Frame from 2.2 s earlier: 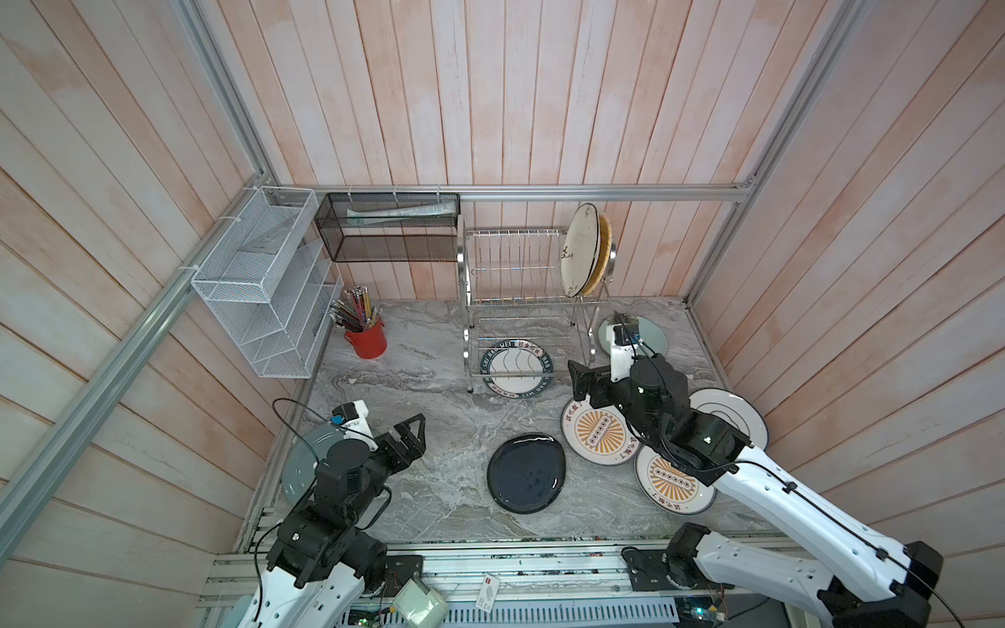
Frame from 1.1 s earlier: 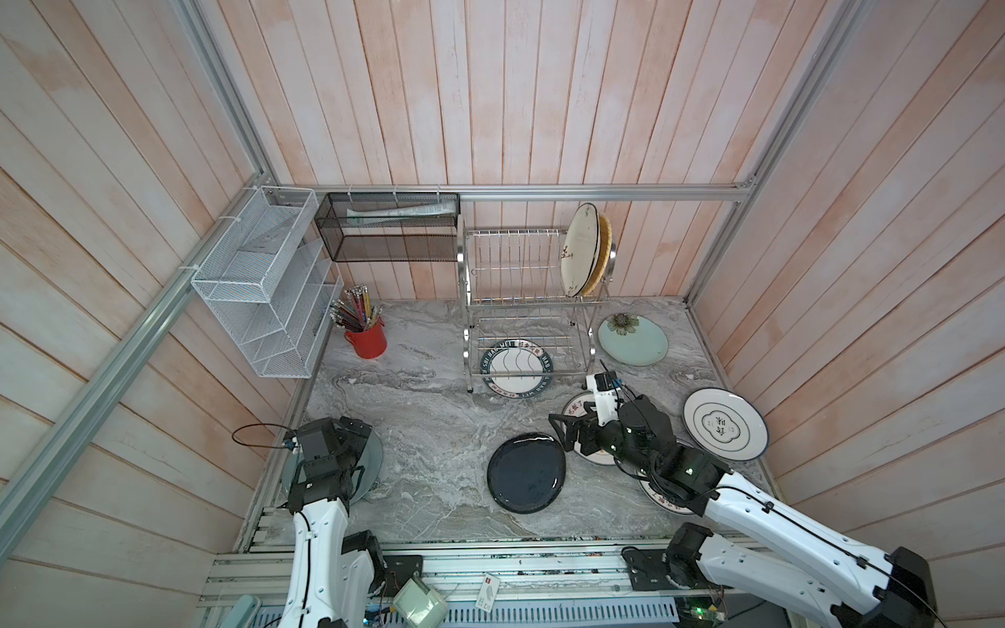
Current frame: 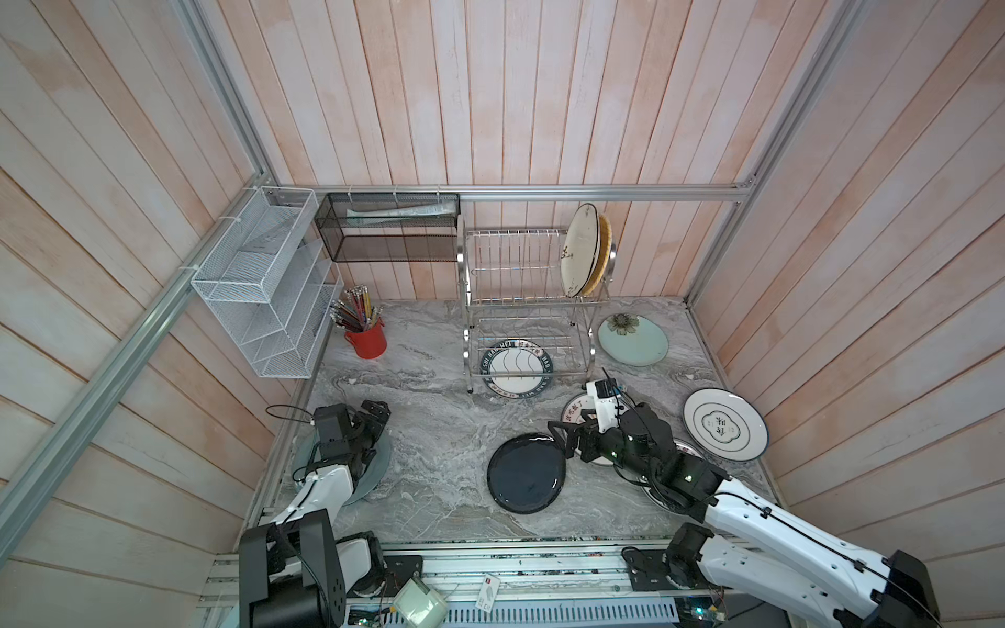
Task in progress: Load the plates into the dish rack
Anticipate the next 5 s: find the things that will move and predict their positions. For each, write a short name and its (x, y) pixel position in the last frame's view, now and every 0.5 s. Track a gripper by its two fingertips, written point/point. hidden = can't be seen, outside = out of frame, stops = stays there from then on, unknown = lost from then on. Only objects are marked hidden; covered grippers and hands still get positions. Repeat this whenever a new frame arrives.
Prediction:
plain grey-green plate: (342, 463) (399, 433) (413, 424) (416, 421) (416, 421) (416, 416) (425, 407) (452, 409) (480, 413) (491, 415) (494, 414)
robot's left gripper: (371, 437)/(386, 405) (427, 415)/(444, 387) (414, 402)/(432, 377) (389, 463)/(395, 441) (393, 460)/(397, 441) (396, 450)/(396, 443) (395, 433)/(395, 431) (399, 426)/(399, 425) (443, 431)/(443, 430) (452, 429)/(452, 428) (453, 426)/(454, 425)
robot's right gripper: (549, 423)/(581, 412) (549, 423)/(581, 412) (552, 418)/(583, 409) (536, 425)/(564, 415) (537, 423)/(564, 413) (539, 423)/(566, 413) (542, 423)/(569, 414) (541, 407)/(568, 399) (515, 409)/(533, 403) (519, 406)/(526, 405) (528, 406)/(529, 406)

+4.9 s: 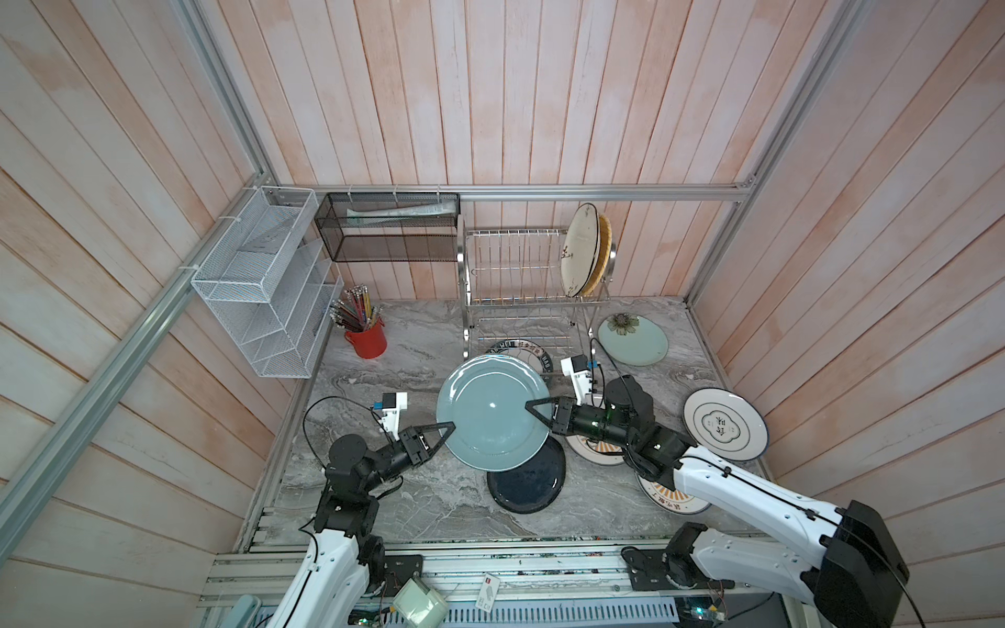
plain grey-green plate: (493, 413) (507, 408) (508, 330) (535, 265) (568, 213) (566, 222) (569, 227) (569, 236) (567, 240) stops
robot's left gripper: (453, 426)/(453, 425) (437, 403)/(450, 404) (403, 408)/(433, 416) (402, 404)/(434, 419) stops
robot's right gripper: (527, 405)/(528, 405) (540, 406)/(542, 406) (545, 326)/(547, 326) (565, 246)/(568, 246) (592, 211)/(596, 211) (580, 219)/(583, 219) (586, 220)/(590, 220) (582, 229)/(586, 228) stops

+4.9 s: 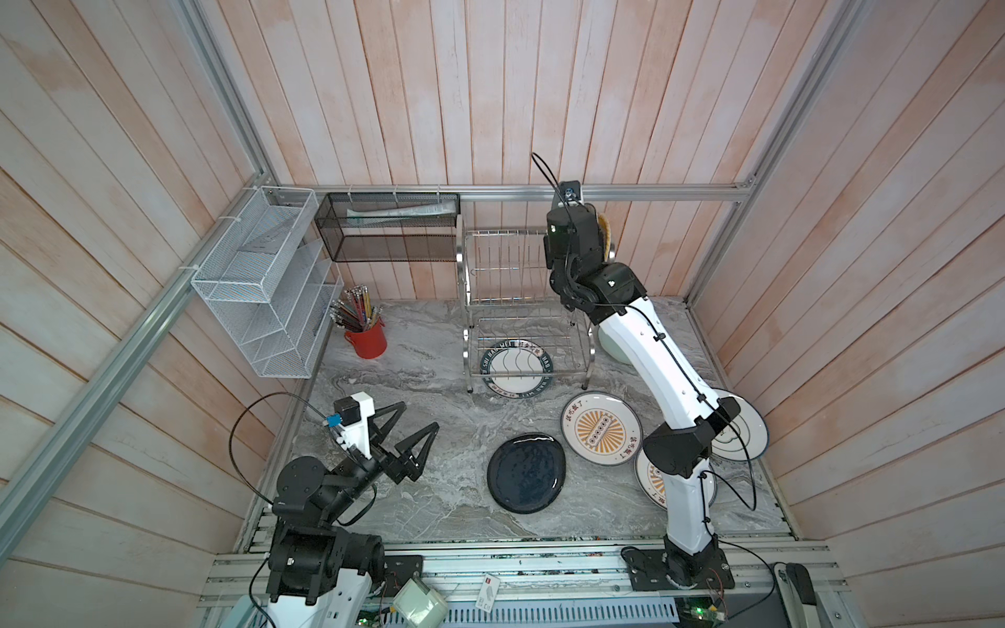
robot's left gripper: (406, 404)/(437, 425) (406, 404)/(437, 425) (407, 405)/(438, 426) (407, 405)/(438, 426) (406, 405)/(438, 425) (405, 403)/(437, 422) (414, 406)/(444, 416) (454, 445)/(480, 443) (470, 481)/(494, 476) (481, 481)/(498, 477) (493, 478)/(506, 474)
robot's right gripper: (575, 228)/(578, 227) (572, 237)/(576, 237) (574, 239)/(578, 239) (573, 234)/(582, 235) (574, 226)/(591, 227) (573, 213)/(606, 214) (582, 254)/(628, 250) (580, 379)/(619, 370) (570, 420)/(596, 414) (565, 435)/(586, 429) (571, 437)/(588, 434)

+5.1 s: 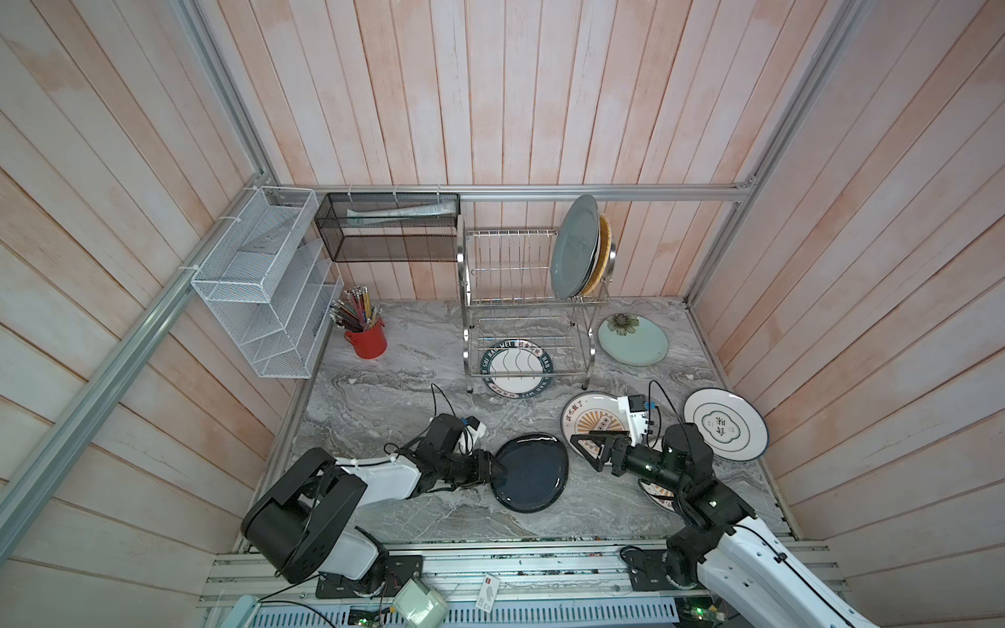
black plate: (529, 473) (535, 473) (522, 455) (509, 437) (505, 430) (505, 427) (504, 425) (506, 418) (514, 375) (521, 281) (548, 239)
robot's left gripper: (495, 476)/(507, 473) (502, 476)/(503, 475) (483, 456)/(484, 455) (475, 449)/(476, 448) (475, 449)/(475, 448) (475, 446)/(476, 445) (474, 444)/(475, 443) (473, 443)/(477, 437) (426, 400)/(451, 398) (413, 414)/(447, 420) (418, 414)/(452, 425)
robot's right gripper: (572, 437)/(589, 434) (572, 436)/(588, 435) (570, 411)/(589, 411) (561, 418)/(578, 423) (527, 434)/(539, 441) (526, 433)/(532, 439) (526, 434)/(529, 438) (529, 430)/(531, 432) (545, 388)/(548, 389) (543, 277)/(547, 277) (572, 219)/(577, 219)

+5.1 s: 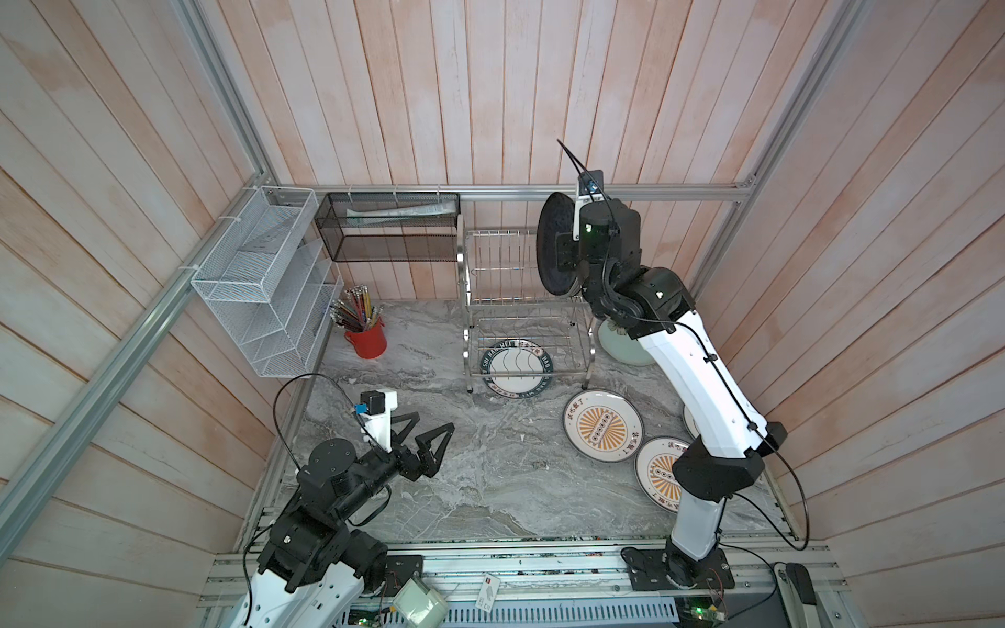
robot's right gripper: (577, 223)/(581, 223) (578, 212)/(582, 211) (571, 219)/(575, 218) (566, 227)/(569, 226) (562, 232)/(566, 231) (564, 233)/(567, 232) (560, 234)/(565, 233) (553, 231)/(568, 229) (549, 231)/(566, 229) (552, 232)/(567, 230) (560, 238)/(571, 237)

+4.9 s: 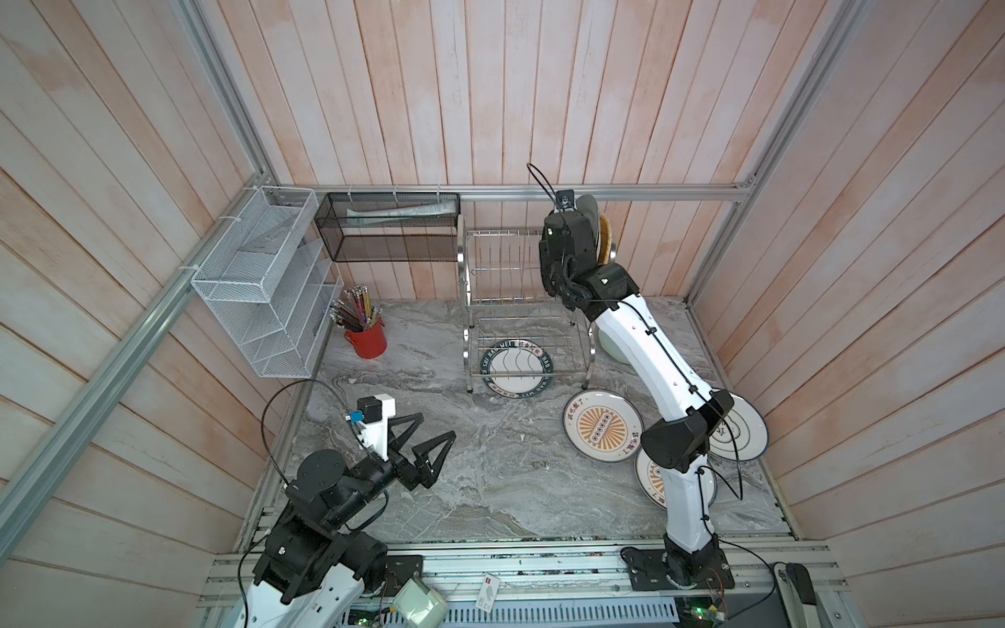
robot's right gripper: (558, 238)/(571, 237) (566, 238)/(569, 238) (566, 235)/(569, 235) (573, 223)/(576, 222) (564, 223)/(567, 223) (556, 229)/(559, 229) (561, 226)/(564, 226) (560, 230)/(563, 229) stops

